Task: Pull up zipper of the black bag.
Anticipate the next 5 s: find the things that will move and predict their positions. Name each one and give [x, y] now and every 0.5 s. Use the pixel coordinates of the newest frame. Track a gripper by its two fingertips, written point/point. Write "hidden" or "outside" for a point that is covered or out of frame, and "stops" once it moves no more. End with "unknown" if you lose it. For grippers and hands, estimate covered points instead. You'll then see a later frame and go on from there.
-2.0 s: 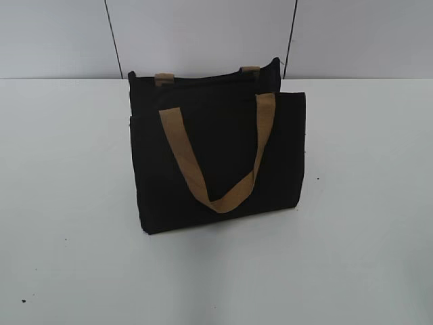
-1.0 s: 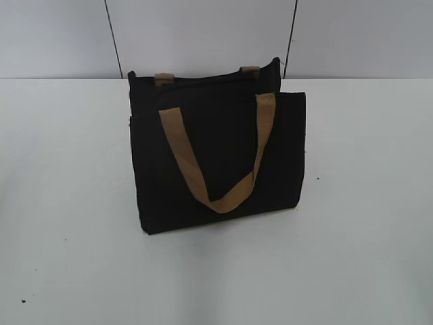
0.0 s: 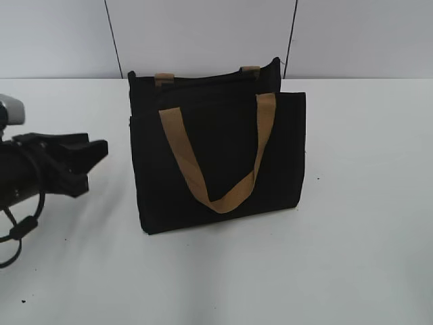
silver zipper pull with ring: hidden hidden hidden hidden hidden [108, 80] [126, 87] [137, 93] [137, 86] [138, 73] [140, 71]
robot's left gripper: [84, 136]/[101, 143] [127, 165]/[140, 176] [137, 160]/[150, 171] [143, 161]/[154, 171] [151, 157]/[152, 158] [102, 81]/[104, 82] [97, 51]/[99, 52] [101, 54]/[102, 55] [100, 40]/[102, 41] [99, 30]/[101, 31] [99, 29]/[101, 30]
robot's right gripper: outside outside outside outside outside outside outside outside [404, 176]/outside [256, 101]/[284, 87] [148, 120]/[175, 90]

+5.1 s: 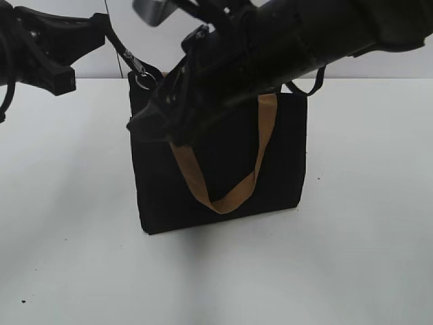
silver zipper pull with ring: [140, 71] [131, 79] [133, 82] [133, 82] [133, 83] [133, 85] [133, 86] [133, 86] [139, 84] [146, 82] [172, 78]
robot's left gripper: [99, 30]/[101, 31] [81, 64]/[83, 65] [87, 58]/[88, 60] [92, 53]/[94, 55] [95, 51]/[97, 53] [98, 56]/[99, 57] [98, 56]/[99, 57] [98, 56]/[99, 57] [98, 56]/[99, 58] [93, 62]/[94, 63] [63, 85]/[65, 86]
robot's right gripper: [137, 130]/[162, 95] [138, 108]/[163, 73] [150, 90]/[158, 80] [151, 104]/[158, 95] [150, 104]/[157, 94] [148, 90]/[156, 81] [136, 104]/[143, 95] [140, 101]/[146, 92] [144, 100]/[144, 100] [169, 81]/[169, 81] [186, 83]/[186, 83]

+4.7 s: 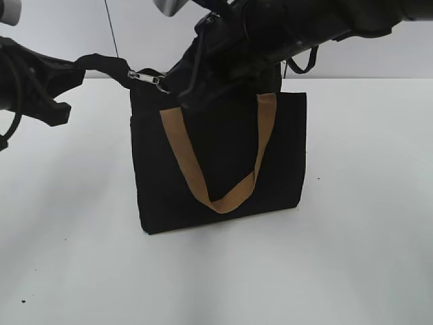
silver zipper pull with ring: [150, 81] [189, 75] [228, 70] [260, 69] [265, 78] [260, 85] stops
robot's left gripper: [81, 72]/[82, 73] [58, 88]/[60, 89] [58, 92]/[60, 93] [58, 93]/[60, 94] [58, 92]/[60, 93] [23, 101]/[55, 105] outside/[29, 150] outside outside stops
robot's right gripper: [172, 86]/[172, 86] [199, 80]/[199, 80] [241, 79]/[241, 79] [286, 62]/[286, 62] [295, 71]/[295, 71] [286, 66]/[311, 58] [301, 96]/[327, 92] [372, 195]/[399, 182] outside outside outside

